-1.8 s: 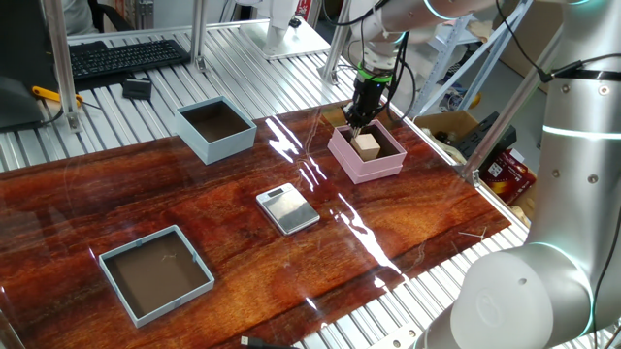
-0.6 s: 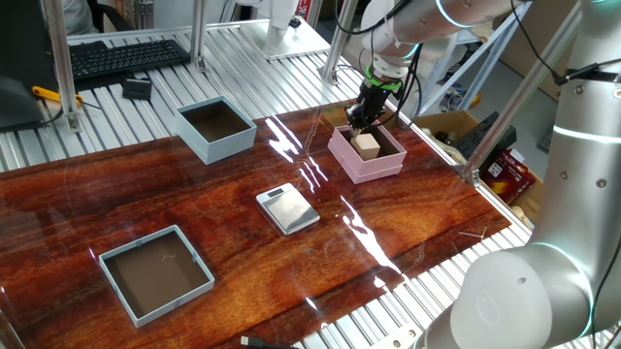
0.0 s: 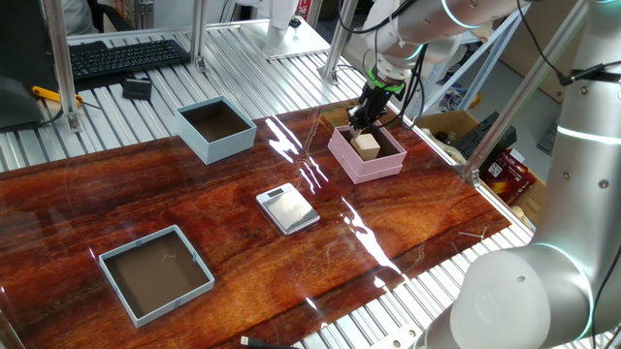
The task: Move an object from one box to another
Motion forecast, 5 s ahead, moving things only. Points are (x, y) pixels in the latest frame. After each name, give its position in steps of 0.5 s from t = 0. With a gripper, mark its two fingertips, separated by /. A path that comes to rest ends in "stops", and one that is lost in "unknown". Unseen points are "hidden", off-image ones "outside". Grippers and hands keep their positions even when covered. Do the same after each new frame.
gripper: (354, 135)/(354, 135) (353, 134)/(353, 134) (354, 133)/(354, 133) (352, 132)/(358, 131) (352, 131)/(363, 129) (351, 129)/(365, 127) (350, 129)/(367, 127) (354, 130)/(363, 128) stops

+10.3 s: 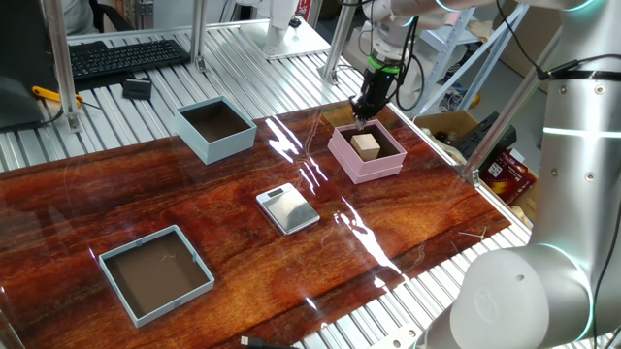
gripper: (359, 127)/(359, 127) (359, 127)/(359, 127) (357, 128)/(362, 127) (359, 128)/(360, 128) (358, 126)/(358, 126) (359, 127)/(359, 127) (359, 127)/(359, 127) (359, 127)/(359, 127) (358, 124)/(362, 124) (358, 119)/(366, 117) (361, 113)/(372, 111)

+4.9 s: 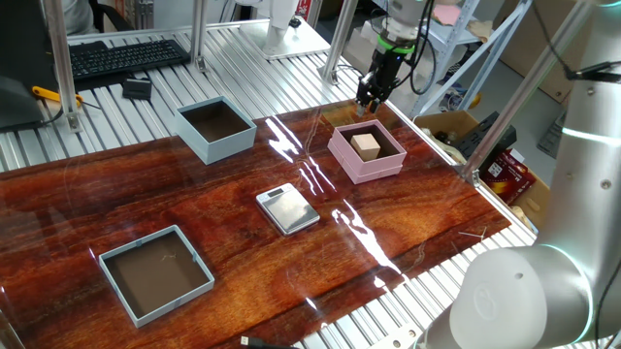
gripper: (362, 113)/(372, 110) (366, 107)/(376, 104) (369, 99)/(380, 96) (372, 100)/(378, 97) (375, 98)/(375, 98) stops

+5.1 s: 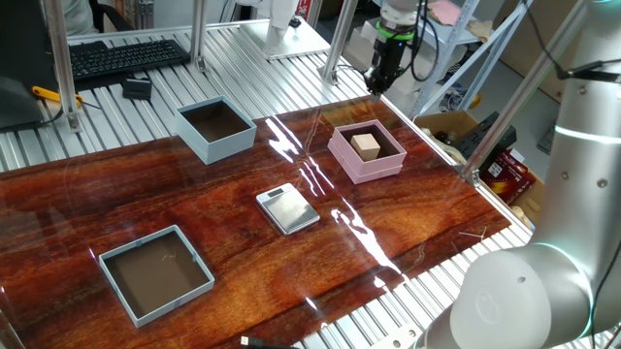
gripper: (374, 102)/(374, 102) (370, 104)/(370, 104) (366, 110)/(366, 110) (362, 118)/(362, 118) (358, 122)/(358, 122) stops

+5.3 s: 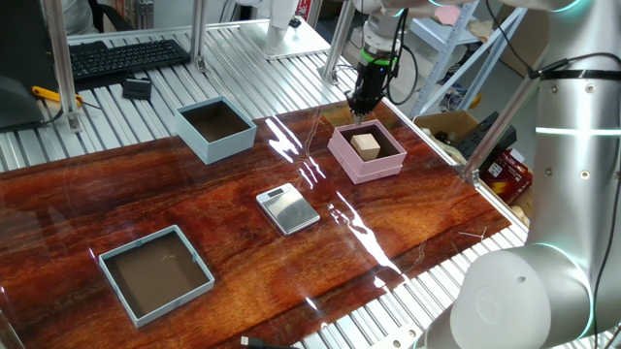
gripper: (357, 123)/(357, 123) (357, 123)/(357, 123) (358, 123)/(358, 123) (357, 123)/(357, 123) (360, 124)/(360, 124) (360, 125)/(365, 124) (361, 126)/(371, 124) stops

